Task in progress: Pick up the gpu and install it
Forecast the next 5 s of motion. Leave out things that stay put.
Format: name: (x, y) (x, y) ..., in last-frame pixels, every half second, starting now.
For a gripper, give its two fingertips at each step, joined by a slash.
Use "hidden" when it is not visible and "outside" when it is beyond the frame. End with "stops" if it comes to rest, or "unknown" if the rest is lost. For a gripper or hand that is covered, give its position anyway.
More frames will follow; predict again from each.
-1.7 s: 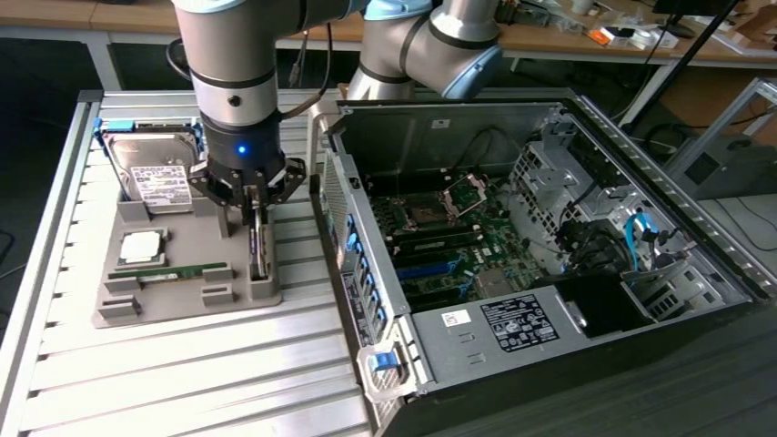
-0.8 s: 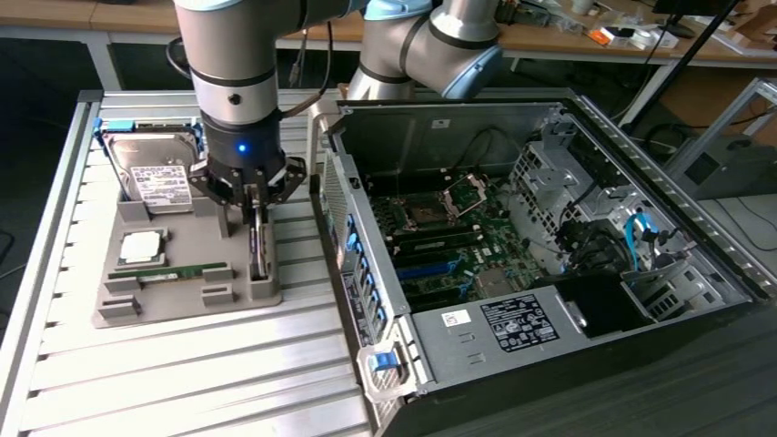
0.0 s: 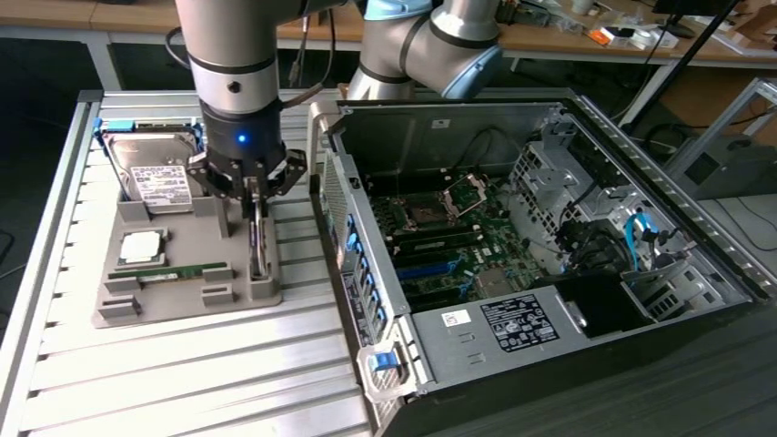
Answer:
graphics card: (257, 228) (257, 226) (256, 223) (256, 221) (256, 219) (255, 217) (255, 215) (255, 212) (255, 209) (255, 206) (254, 203)
gripper: (262, 210)/(248, 211) (262, 208)/(248, 208) (262, 205)/(248, 206) (261, 203)/(247, 204) (261, 201)/(247, 202) (261, 199)/(247, 200) (261, 197)/(247, 198) (261, 194)/(246, 195) (261, 190)/(246, 191) (260, 187)/(246, 188) (260, 184)/(245, 184)

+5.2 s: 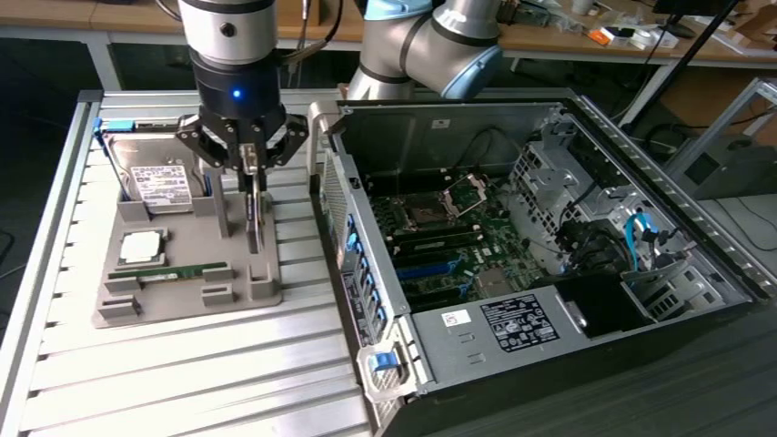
graphics card: (254, 202) (253, 198) (253, 194) (252, 190) (252, 186) (252, 182) (251, 178) (251, 174) (251, 170) (251, 166) (250, 161)
gripper: (260, 182)/(245, 183) (260, 179)/(245, 179) (260, 176)/(244, 176) (259, 173)/(244, 173) (259, 169)/(244, 169) (259, 166)/(243, 166) (259, 161)/(243, 161) (258, 157)/(242, 157) (258, 153)/(242, 154) (258, 149)/(241, 150) (257, 144)/(241, 145)

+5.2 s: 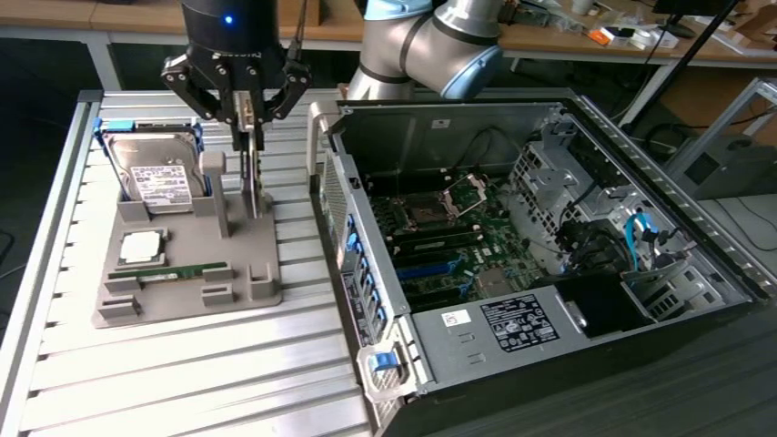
graphics card: (250, 159) (249, 154) (249, 148) (248, 143) (248, 137) (247, 131) (246, 124) (245, 118) stops
gripper: (257, 143)/(241, 143) (257, 137)/(240, 137) (256, 131)/(239, 131) (256, 124)/(239, 124) (255, 119)/(238, 119) (255, 112)/(237, 112) (254, 105)/(236, 105) (254, 98)/(236, 98) stops

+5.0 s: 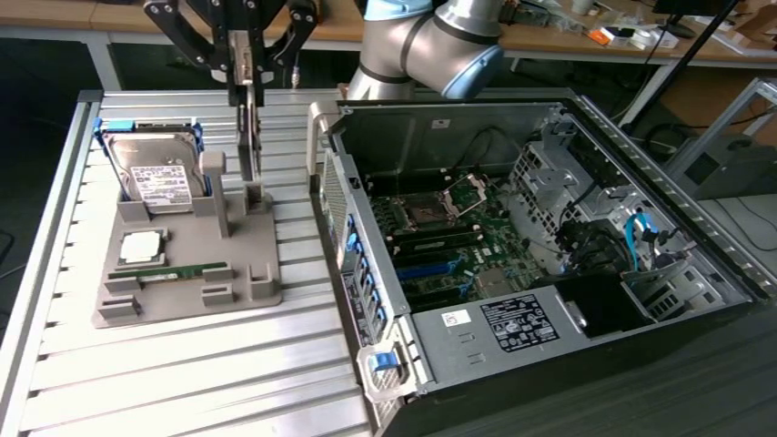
graphics card: (248, 117) (267, 118) (286, 119) (305, 121) (321, 122) (331, 123) (342, 123) (352, 124) (361, 125) (369, 124) (377, 126)
gripper: (257, 99)/(238, 98) (269, 102)/(251, 102) (285, 102)/(267, 102) (311, 103)/(293, 103) (326, 103)/(309, 103) (334, 103)/(317, 103) (344, 103)/(327, 103) (353, 103)/(337, 103) (362, 103)/(346, 103) (372, 104)/(356, 104) (380, 107)/(364, 106)

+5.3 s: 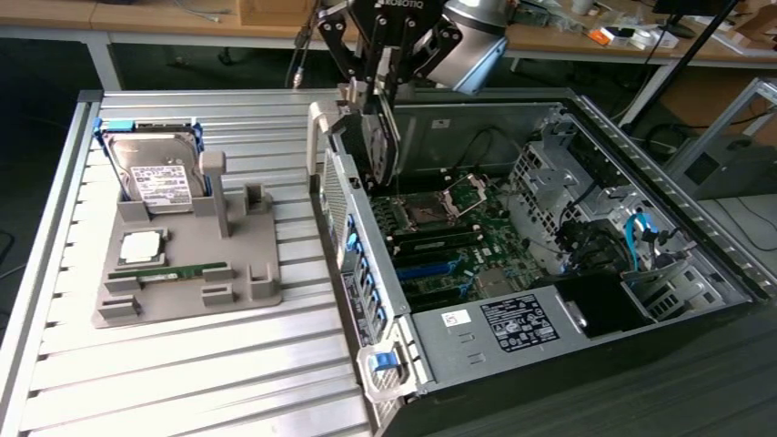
graphics card: (381, 127) (393, 129) (408, 131) (424, 131) (442, 132) (454, 133) (465, 135) (474, 137) (483, 140) (492, 142) (499, 144)
gripper: (385, 108)/(369, 107) (394, 109)/(378, 109) (410, 110)/(394, 110) (424, 111)/(409, 111) (442, 112)/(428, 111) (454, 112)/(440, 112) (467, 114)/(453, 114) (477, 116)/(463, 116) (487, 119)/(474, 118) (496, 122)/(483, 121) (506, 125)/(492, 124)

